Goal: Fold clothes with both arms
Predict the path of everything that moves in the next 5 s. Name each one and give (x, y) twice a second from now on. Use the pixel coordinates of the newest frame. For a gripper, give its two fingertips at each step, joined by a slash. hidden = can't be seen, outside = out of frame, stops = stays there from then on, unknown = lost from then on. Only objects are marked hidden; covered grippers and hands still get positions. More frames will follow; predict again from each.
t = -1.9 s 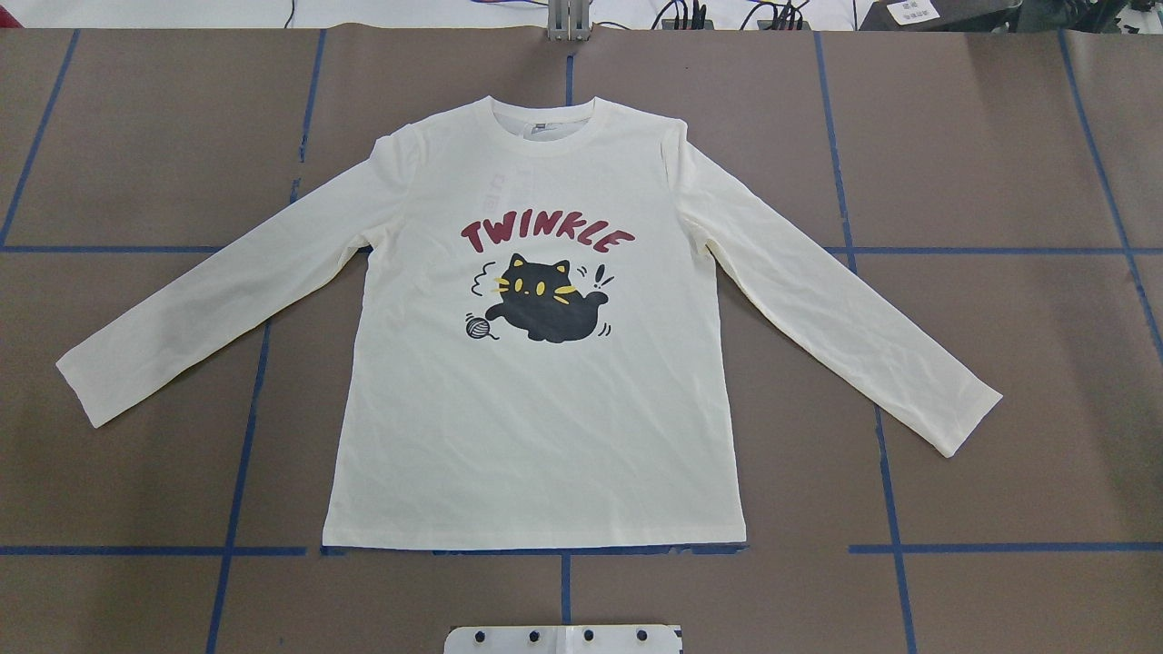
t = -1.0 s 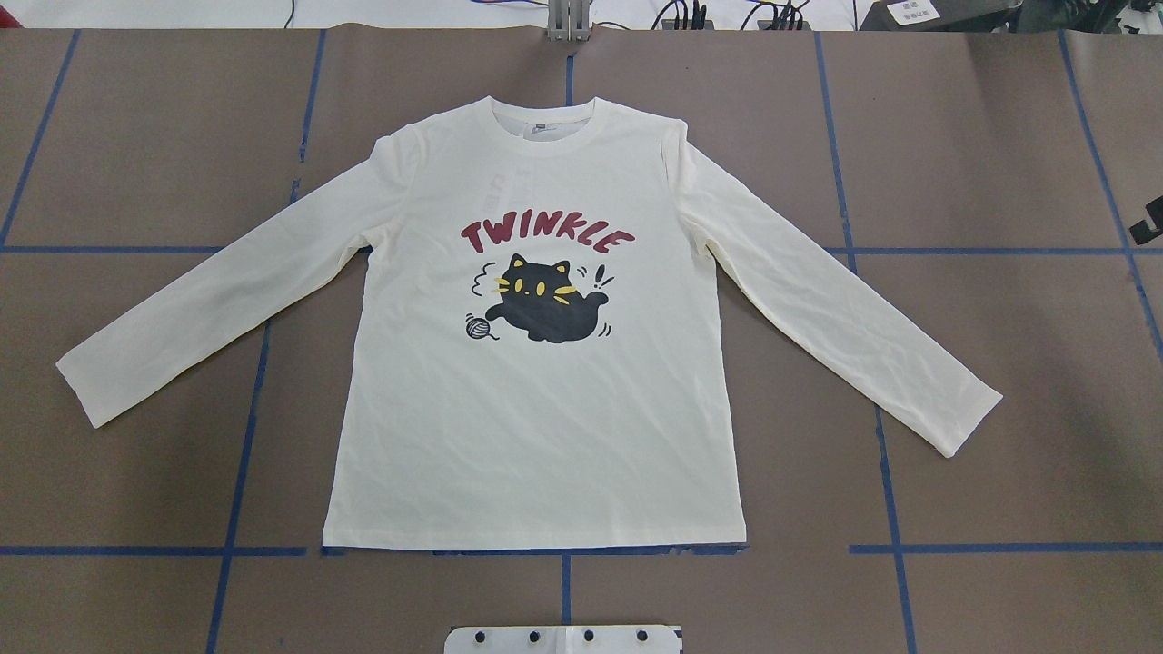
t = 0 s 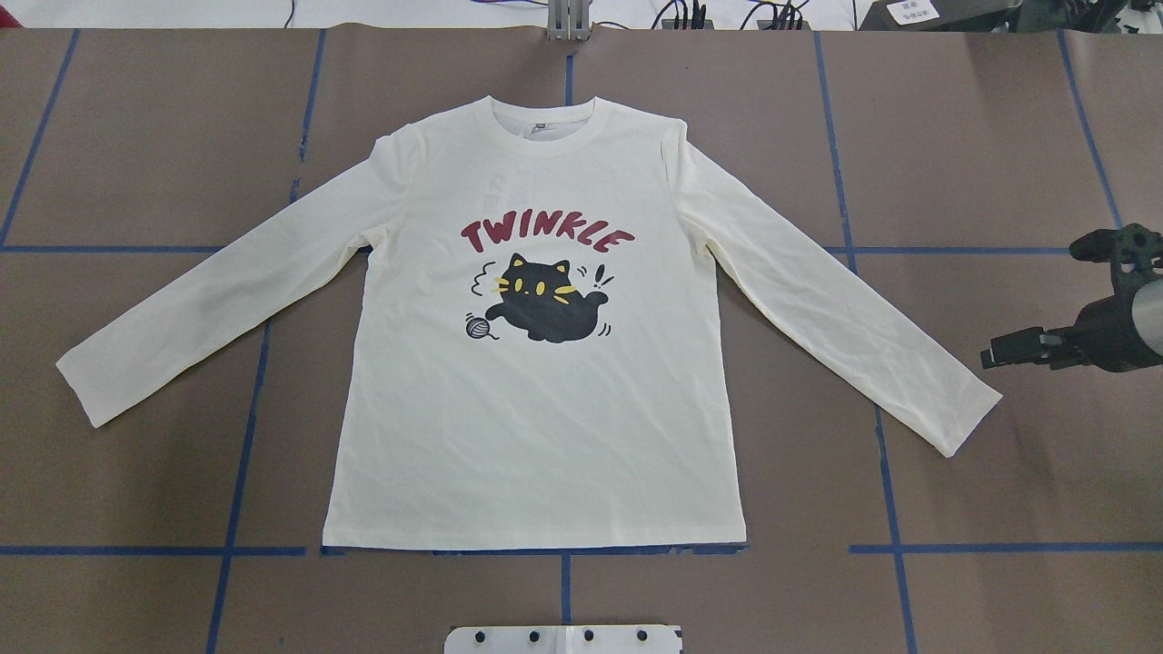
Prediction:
white long-sleeve cat shirt: (536, 325) (536, 325) (536, 325) (536, 325) (536, 325) (534, 325) (531, 324) (526, 323) (516, 319) (505, 319) (496, 324)
robot's right gripper: (971, 368)/(1034, 369) (933, 394)/(998, 397) (938, 406)/(1003, 408) (942, 411)/(1007, 413) (951, 420)/(983, 422) (959, 420)/(960, 420) (903, 377)/(904, 377) (799, 258)/(801, 259) (713, 142)/(715, 142) (572, 82)/(573, 82) (443, 131)/(445, 132)

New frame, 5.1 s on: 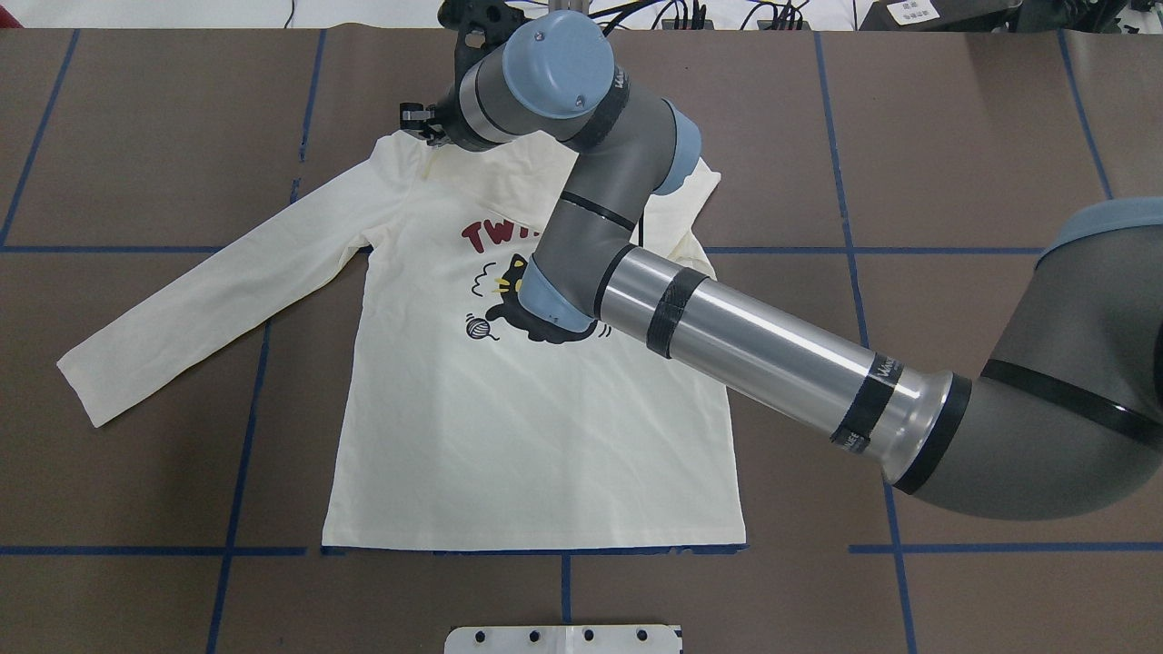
robot's left gripper: outside outside outside outside outside outside/(52, 313) (31, 397)/(98, 371) (32, 394)/(100, 369) (39, 386)/(106, 363) stops
robot's right gripper: (433, 137)/(434, 138) (391, 153)/(396, 154) (333, 164)/(386, 169) (358, 173)/(431, 184) (510, 171)/(580, 182) (701, 200)/(770, 201) (799, 249)/(869, 247) stops

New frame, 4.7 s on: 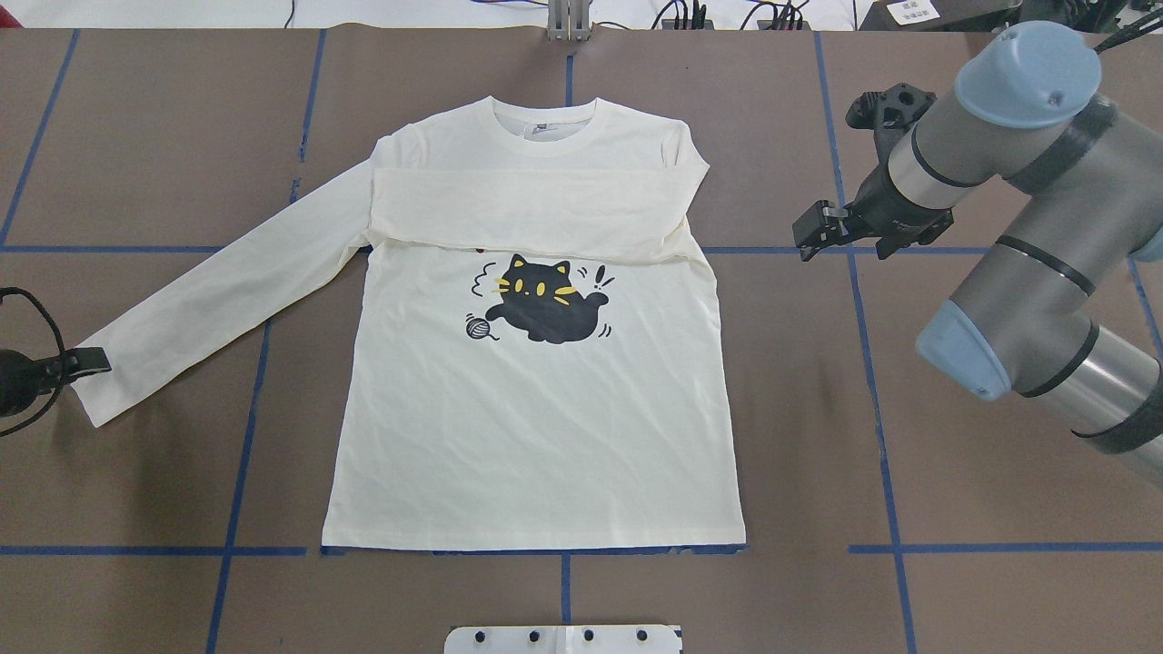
white long-sleeve cat shirt: (494, 327) (494, 327) (494, 327) (494, 327) (494, 327) (495, 329) (504, 328) (515, 326) (523, 324) (531, 326) (536, 329)
robot's left gripper: (46, 385)/(103, 365) (48, 386)/(102, 367) (54, 385)/(100, 370) (59, 386)/(101, 372) (83, 378)/(87, 377) (98, 369)/(100, 368) (178, 306)/(179, 306) (284, 153)/(285, 152) (417, 62)/(418, 62) (560, 95)/(562, 95) (614, 108)/(616, 107)
robot's right gripper: (804, 255)/(874, 253) (804, 255)/(873, 253) (803, 255)/(873, 253) (803, 255)/(873, 253) (804, 255)/(873, 253) (806, 256)/(876, 254) (841, 281)/(913, 280) (876, 300)/(951, 304) stops

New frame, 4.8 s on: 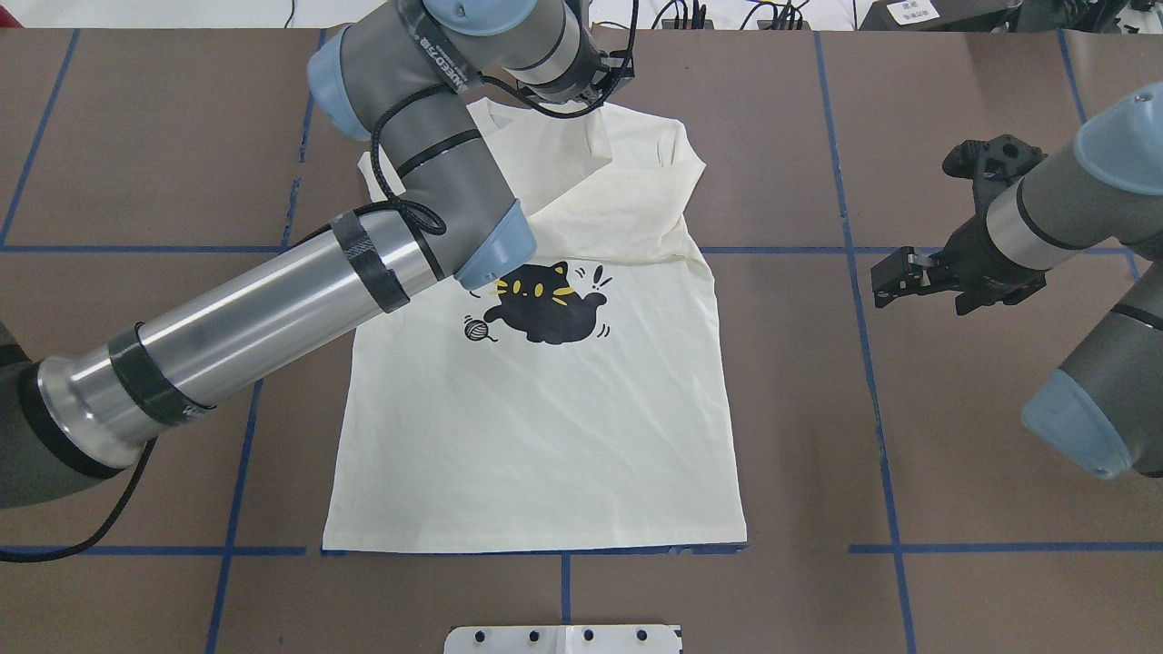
robot's left gripper: (598, 101)/(600, 100) (635, 131)/(637, 131) (663, 168)/(678, 165) (621, 169)/(683, 162) (517, 217)/(582, 213) (374, 276)/(443, 279) (334, 291)/(408, 294) stops
robot's right gripper: (879, 301)/(953, 308) (881, 303)/(955, 310) (879, 303)/(953, 310) (866, 299)/(937, 305) (803, 328)/(873, 337) (727, 415)/(798, 427) (698, 490)/(768, 498) (706, 501)/(775, 508) (709, 511)/(767, 517) (721, 522)/(754, 526) (730, 528)/(742, 530)

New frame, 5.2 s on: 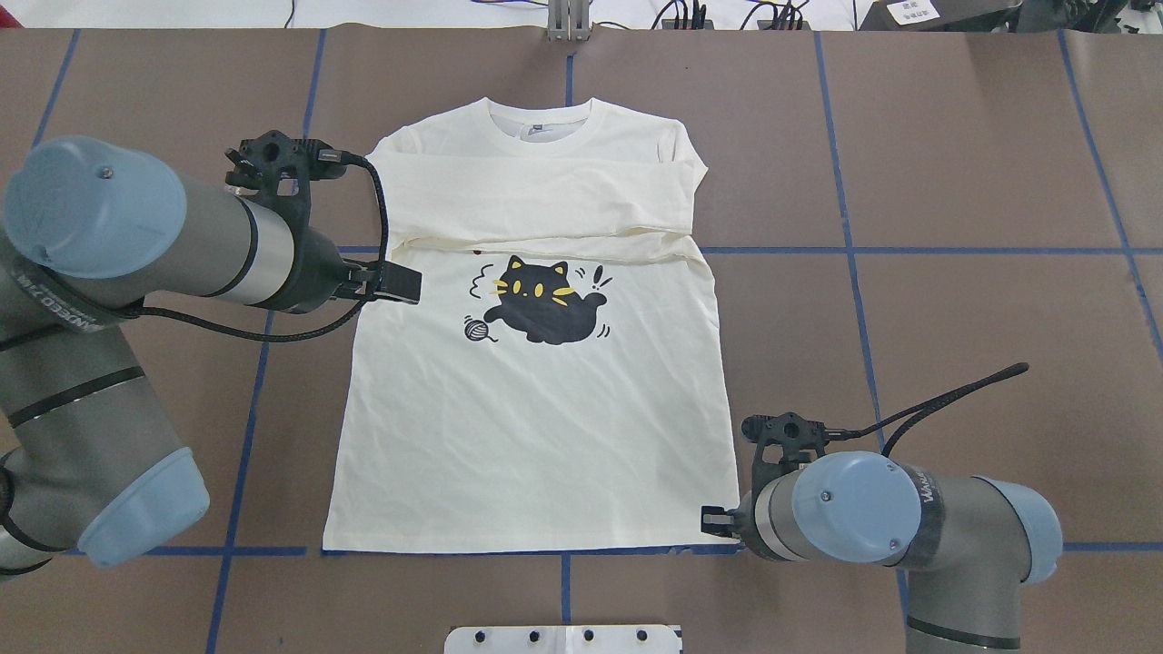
white long-sleeve cat shirt: (536, 332) (536, 332) (536, 332) (536, 332) (536, 332) (536, 332) (536, 332) (536, 333) (538, 340) (546, 386) (550, 439)
robot's left gripper: (339, 289)/(413, 294) (304, 335)/(377, 332) (316, 456)/(386, 436) (313, 522)/(379, 500) (311, 535)/(371, 515) (316, 536)/(361, 521) (327, 537)/(351, 529) (341, 540)/(345, 539) (338, 543)/(341, 542) (328, 589)/(332, 589) outside
robot's right gripper: (734, 530)/(736, 530) (730, 521)/(731, 521) (727, 508)/(729, 509) (726, 504)/(728, 505) (726, 503)/(727, 503) (726, 500)/(728, 500) (728, 499)/(729, 499) (730, 497)/(732, 497) (740, 505)/(741, 505) (787, 556)/(789, 556) (806, 611)/(808, 611)

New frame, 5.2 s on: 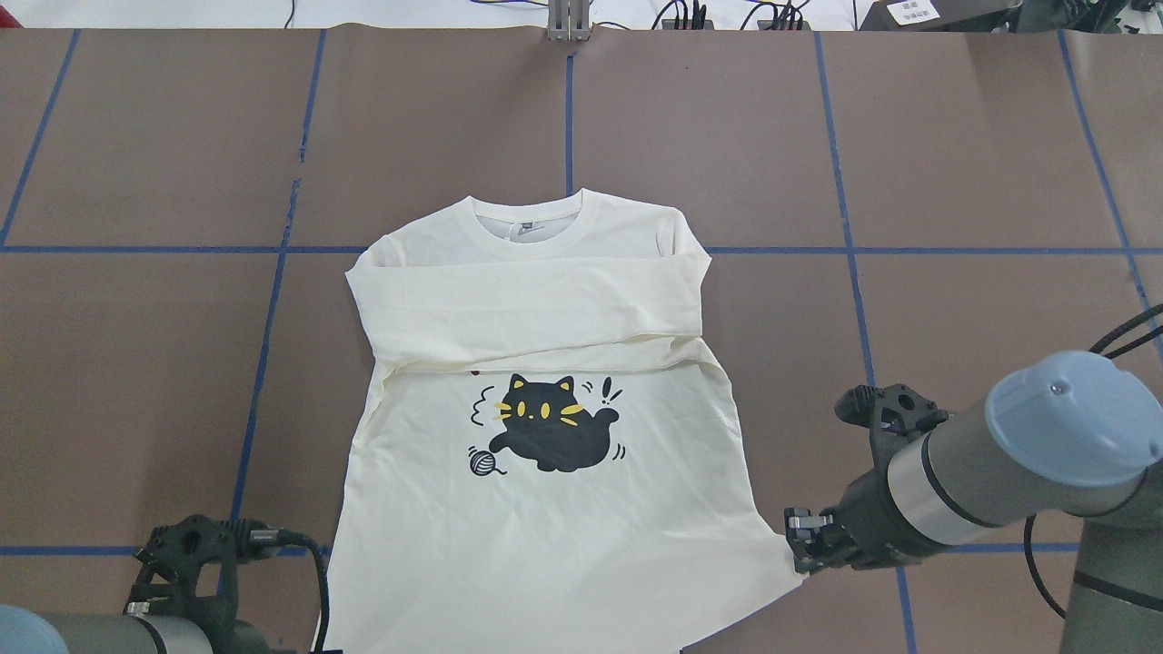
white long-sleeve cat shirt: (547, 443) (544, 374) (542, 346) (540, 332) (537, 320) (532, 312) stops
robot's left gripper: outside (327, 550)/(330, 549) (336, 386)/(339, 386) (323, 288)/(326, 288) (337, 249)/(340, 248) (331, 247)/(333, 246) (343, 238)/(345, 237) (331, 229)/(362, 224) (305, 209)/(373, 199) (306, 204)/(379, 191) (310, 204)/(383, 191)
robot's right gripper: (800, 571)/(802, 571) (765, 412)/(767, 412) (748, 309)/(749, 310) (732, 248)/(734, 249) (709, 220)/(710, 220) (708, 217)/(710, 217) (703, 215)/(705, 216) (686, 211)/(716, 221) (674, 258)/(733, 276) (677, 332)/(737, 346) (673, 364)/(732, 377)

